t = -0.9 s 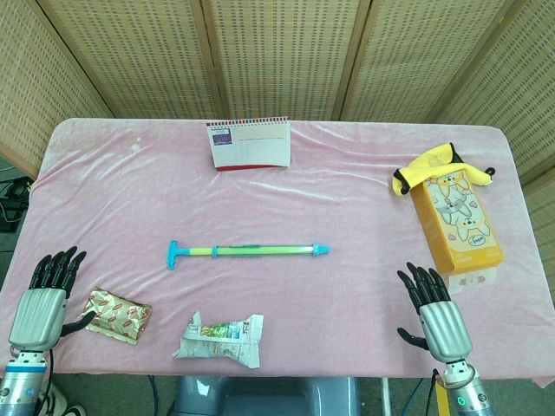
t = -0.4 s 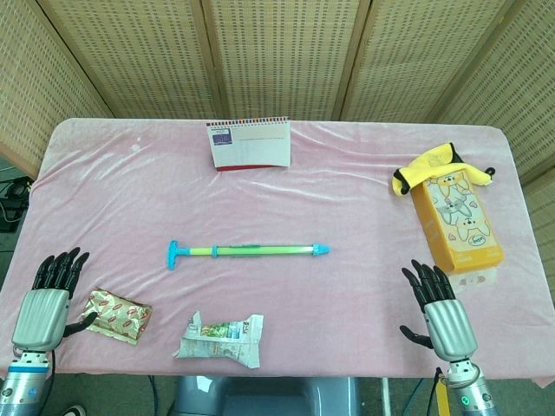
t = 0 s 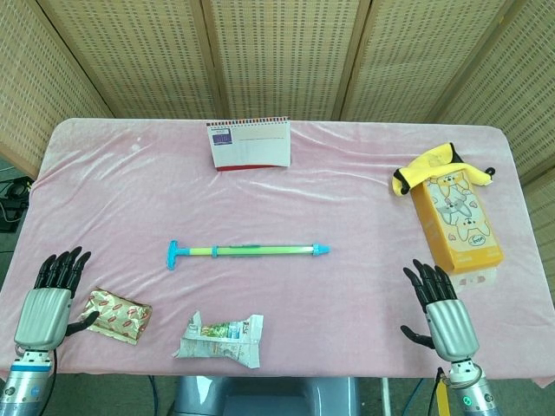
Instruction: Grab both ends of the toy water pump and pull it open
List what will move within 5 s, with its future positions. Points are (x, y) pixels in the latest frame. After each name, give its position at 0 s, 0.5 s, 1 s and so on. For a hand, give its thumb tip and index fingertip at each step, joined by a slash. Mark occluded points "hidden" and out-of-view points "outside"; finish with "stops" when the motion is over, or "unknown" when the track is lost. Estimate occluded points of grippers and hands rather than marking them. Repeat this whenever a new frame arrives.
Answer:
green and blue toy water pump: (248, 251) (248, 251) (248, 251) (248, 251) (248, 251) (250, 262) (239, 250) (234, 242) (234, 241) (241, 246) (250, 251)
left robot hand: (98, 313)/(90, 252) (120, 279)/(119, 235) (153, 260)/(155, 241) (173, 259)/(176, 241) (185, 258)/(188, 244) (189, 256)/(193, 245) (174, 245)/(177, 234) (165, 238)/(167, 227) (163, 238)/(165, 227) (170, 244)/(173, 233) (179, 247)/(182, 237)
right robot hand: (401, 327)/(404, 269) (404, 326)/(408, 266) (408, 322)/(414, 263) (411, 320)/(419, 260) (413, 318)/(423, 258) (412, 319)/(423, 258) (408, 322)/(416, 262) (388, 305)/(391, 258) (358, 286)/(358, 251) (332, 278)/(332, 251) (323, 282)/(323, 256)

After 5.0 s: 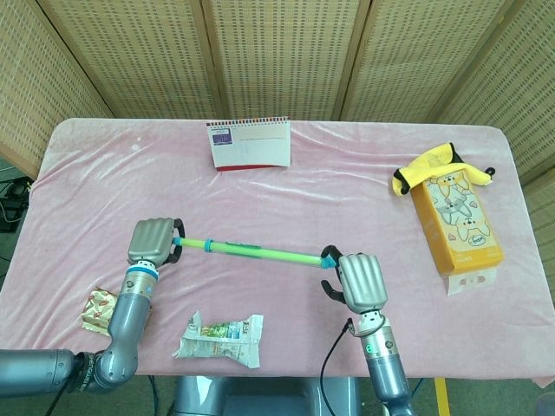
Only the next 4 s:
green and blue toy water pump: (250, 251) (251, 257) (252, 260) (254, 257) (254, 253) (254, 252) (253, 253) (258, 262) (258, 262)
left robot hand: (179, 247)/(182, 237) (180, 249)/(183, 239) (178, 252)/(180, 241) (162, 252)/(165, 242) (140, 249)/(142, 239) (130, 249)/(131, 239) (127, 252)/(130, 241) (128, 281)/(130, 225) (127, 281)/(129, 223)
right robot hand: (323, 282)/(323, 256) (318, 283)/(318, 259) (325, 281)/(326, 264) (345, 275)/(346, 260) (367, 271)/(370, 255) (378, 267)/(379, 251) (378, 272)/(380, 246) (384, 284)/(390, 225) (395, 294)/(401, 236)

